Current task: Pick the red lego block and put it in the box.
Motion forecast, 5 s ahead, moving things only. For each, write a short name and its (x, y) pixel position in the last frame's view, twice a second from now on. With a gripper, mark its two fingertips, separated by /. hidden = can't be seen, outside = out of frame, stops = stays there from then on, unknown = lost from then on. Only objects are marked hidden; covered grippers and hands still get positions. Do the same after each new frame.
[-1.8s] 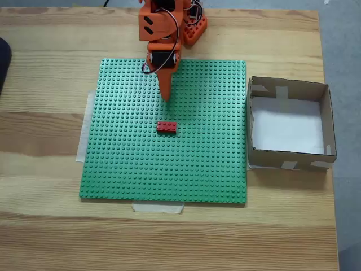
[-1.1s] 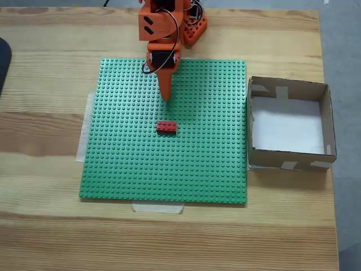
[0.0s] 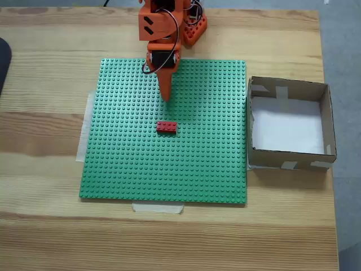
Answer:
orange gripper: (166, 101)/(166, 99) (166, 101)/(166, 99) (166, 101)/(166, 99) (166, 101)/(166, 99) (166, 101)/(166, 99) (165, 101)/(166, 99) (162, 98)/(163, 97) (160, 99)/(160, 97) (157, 110)/(158, 106) (155, 124)/(157, 114) (158, 136)/(160, 116)

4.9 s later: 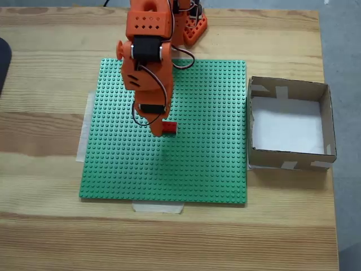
red lego block: (166, 127) (166, 127) (166, 127) (166, 127) (166, 127) (166, 127) (166, 126) (172, 123) (196, 115) (235, 102) (274, 93)
orange gripper: (157, 135)/(160, 115) (162, 140)/(163, 118) (162, 141)/(164, 120) (163, 139)/(165, 122) (164, 135)/(165, 123) (164, 133)/(165, 123) (164, 132)/(166, 122) (171, 129)/(171, 118) (196, 121)/(194, 110) (238, 107)/(234, 97) (279, 98)/(272, 89)

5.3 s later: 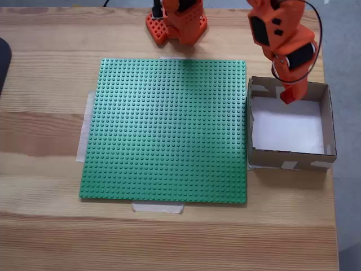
red lego block: (293, 94) (295, 106) (296, 112) (296, 112) (295, 111) (294, 110) (295, 109) (292, 133) stops
orange gripper: (299, 98)/(291, 90) (303, 110)/(295, 102) (303, 116)/(295, 108) (303, 116)/(295, 108) (303, 115)/(295, 106) (302, 114)/(294, 106) (303, 113)/(294, 104) (303, 115)/(293, 103) (284, 104)/(279, 98) (237, 102)/(235, 99) (189, 99)/(188, 97)

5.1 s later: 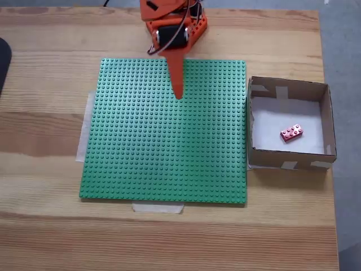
orange gripper: (179, 99)/(179, 97) (161, 96)/(161, 94) (161, 96)/(161, 94) (162, 95)/(163, 93) (163, 96)/(163, 94) (163, 98)/(164, 96) stops

